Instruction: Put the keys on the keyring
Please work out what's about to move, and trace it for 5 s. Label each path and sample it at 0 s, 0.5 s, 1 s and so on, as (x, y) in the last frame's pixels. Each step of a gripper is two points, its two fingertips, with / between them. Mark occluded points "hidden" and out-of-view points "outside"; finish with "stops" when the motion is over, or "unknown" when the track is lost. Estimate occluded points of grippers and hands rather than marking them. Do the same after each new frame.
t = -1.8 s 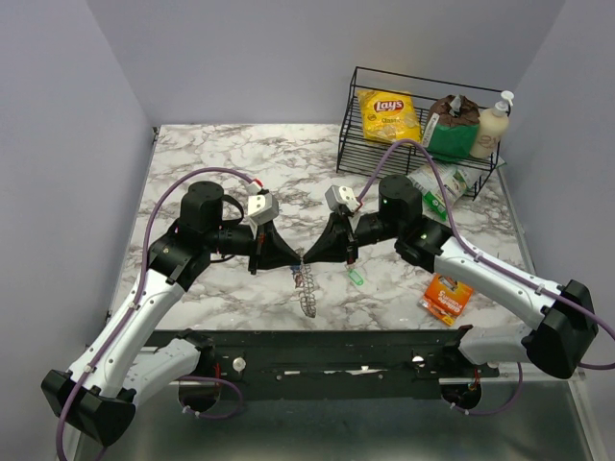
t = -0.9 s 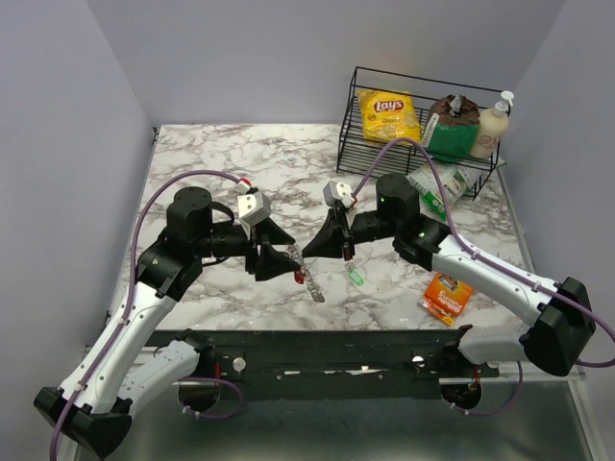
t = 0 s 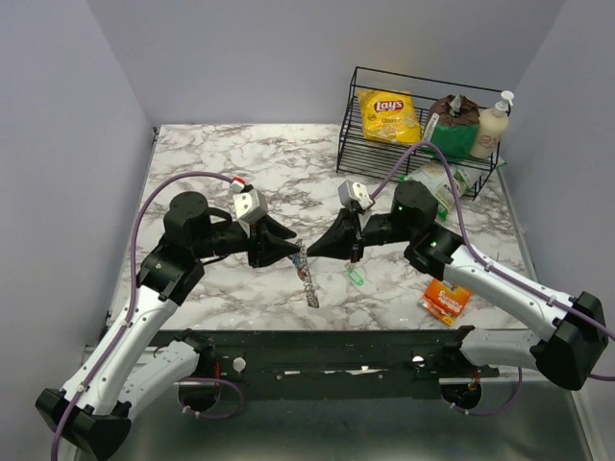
large metal keyring with clips: (307, 274) (307, 274) (308, 273) (309, 270) (309, 270) (309, 271) (311, 269) (312, 270) (309, 266) (306, 266) (294, 269)
robot's left gripper: (297, 235)/(301, 247) (301, 236)/(303, 244) (296, 235)/(300, 249) (299, 237)/(302, 248) (299, 238)/(302, 250) (300, 239)/(302, 249) (302, 244)/(303, 250) (306, 248)/(307, 252) (307, 249)/(307, 249) (301, 249)/(301, 249) (290, 259)/(290, 259)
robot's right gripper: (307, 252)/(307, 252) (307, 250)/(307, 250) (307, 250)/(307, 250) (307, 250)/(307, 250) (307, 249)/(307, 249) (307, 249)/(307, 249) (307, 249)/(307, 249) (307, 249)/(307, 249) (307, 247)/(307, 247) (312, 254)/(312, 220) (312, 255)/(314, 219)

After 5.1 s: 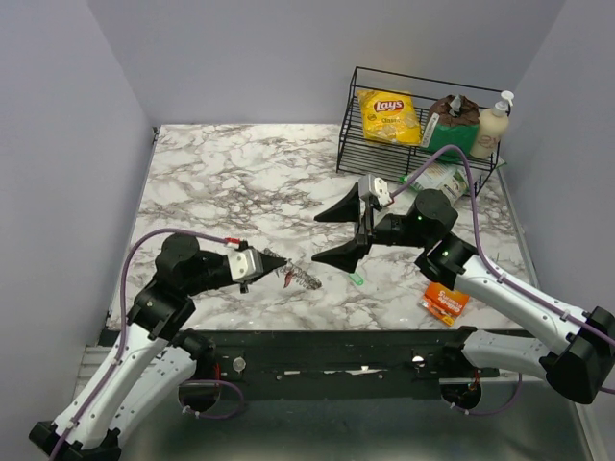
large metal keyring with clips: (292, 269) (294, 266) (295, 263) (297, 264) (294, 267) (295, 263) (301, 262) (307, 265) (309, 268) (311, 270) (315, 272)
robot's left gripper: (288, 261)/(288, 261) (279, 266)/(279, 266) (290, 256)/(290, 256) (293, 252)/(293, 252) (292, 252)/(292, 252) (286, 237)/(289, 248) (285, 227)/(291, 244) (303, 236)/(304, 248) (311, 240)/(311, 249) (310, 242)/(310, 254) (314, 246)/(313, 254)
robot's right gripper: (312, 255)/(314, 219) (309, 257)/(310, 222) (299, 255)/(296, 227) (293, 258)/(291, 245) (292, 251)/(292, 251) (293, 247)/(293, 247) (303, 247)/(303, 247) (317, 250)/(317, 250) stops

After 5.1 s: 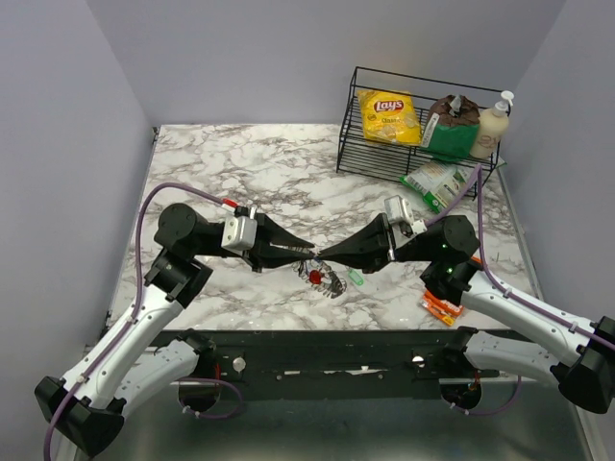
large metal keyring with clips: (316, 272) (321, 269) (318, 264) (314, 266) (311, 263) (308, 260) (308, 262) (312, 265) (316, 268) (317, 270) (313, 266)
robot's left gripper: (315, 247)/(314, 254) (318, 252)/(318, 252) (315, 248)/(315, 248) (311, 244)/(311, 244) (309, 239)/(309, 239) (306, 243)/(306, 243) (306, 243)/(306, 243) (294, 220)/(297, 233) (291, 214)/(295, 232) (306, 225)/(307, 243) (306, 233)/(306, 252)
robot's right gripper: (318, 253)/(318, 253) (318, 253)/(318, 253) (317, 256)/(316, 247) (317, 257)/(320, 220) (307, 246)/(309, 223) (306, 243)/(307, 236) (305, 242)/(305, 242) (309, 244)/(309, 244) (318, 246)/(318, 246) (318, 247)/(318, 247) (316, 240)/(316, 240)

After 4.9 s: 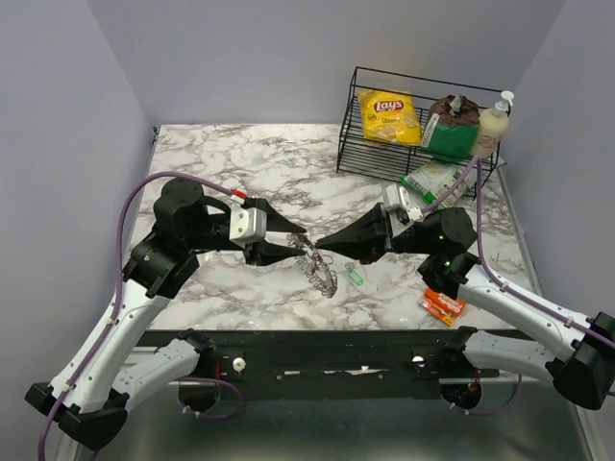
large metal keyring with clips: (313, 265) (313, 268) (313, 267) (320, 263) (322, 259) (304, 240) (303, 246) (303, 254) (303, 262) stops
robot's left gripper: (307, 231)/(307, 250) (305, 233)/(305, 252) (316, 236)/(315, 251) (315, 239)/(316, 242) (314, 235)/(314, 237) (303, 226)/(303, 226) (294, 235)/(294, 235) (298, 242)/(298, 242) stops
robot's right gripper: (316, 242)/(316, 242) (317, 239)/(317, 239) (315, 239)/(315, 239) (315, 238)/(315, 238) (315, 236)/(315, 236) (318, 248)/(318, 218) (317, 245)/(322, 208) (307, 246)/(308, 218) (305, 248)/(303, 235) (302, 242)/(302, 242) (301, 239)/(301, 239)

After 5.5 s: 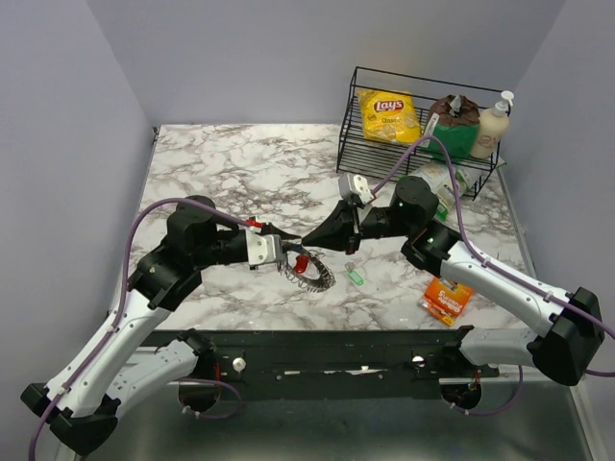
large metal keyring with clips: (305, 267) (300, 266) (302, 261) (301, 256) (292, 257) (291, 249) stops
key with green tag: (355, 275) (355, 275) (355, 275) (355, 275) (355, 275) (355, 275) (355, 275) (355, 275) (354, 273) (341, 254) (329, 245)
robot's left gripper: (302, 239)/(302, 243) (300, 236)/(301, 243) (302, 240)/(302, 240) (299, 244)/(299, 244) (294, 241)/(294, 241) (289, 234)/(289, 234) stops
robot's right gripper: (301, 242)/(301, 242) (302, 242)/(302, 242) (302, 240)/(302, 240) (310, 244)/(314, 211) (322, 218)/(336, 191) (335, 234)/(358, 227) (344, 257)/(357, 254) (349, 268)/(353, 267) (350, 268)/(350, 268) (340, 241)/(340, 241) (330, 238)/(330, 238)

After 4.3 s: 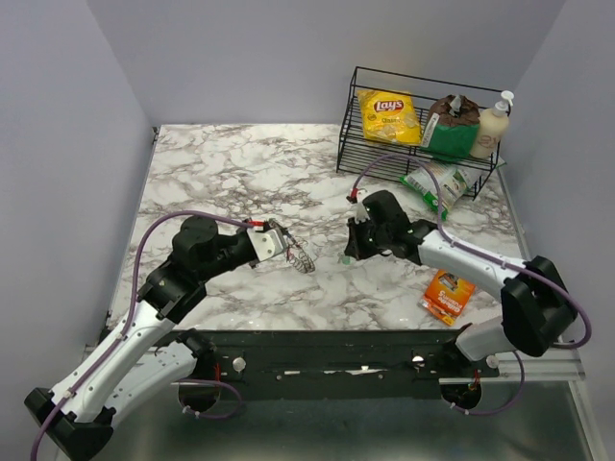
large metal keyring with clips: (291, 246) (291, 248) (292, 251) (297, 256) (298, 258) (299, 258) (298, 258) (298, 258) (297, 259) (298, 262) (297, 266)
key with green tag: (346, 258) (334, 249) (324, 240) (316, 231) (309, 237) (306, 248) (307, 252) (308, 253) (307, 253) (306, 257) (302, 263)
robot's left gripper: (288, 230)/(288, 230) (287, 231)/(287, 231) (290, 235)/(290, 235) (296, 244)/(296, 244) (297, 244)/(297, 244) (297, 243)/(297, 243) (297, 243)/(297, 243) (297, 244)/(297, 244) (297, 246)/(297, 246) (297, 248)/(297, 248) (297, 251)/(297, 251)
robot's right gripper: (346, 252)/(346, 252) (333, 236)/(333, 236) (326, 231)/(326, 231) (318, 219)/(318, 219) (306, 234)/(306, 234) (304, 242)/(304, 242) (301, 249)/(301, 249) stops

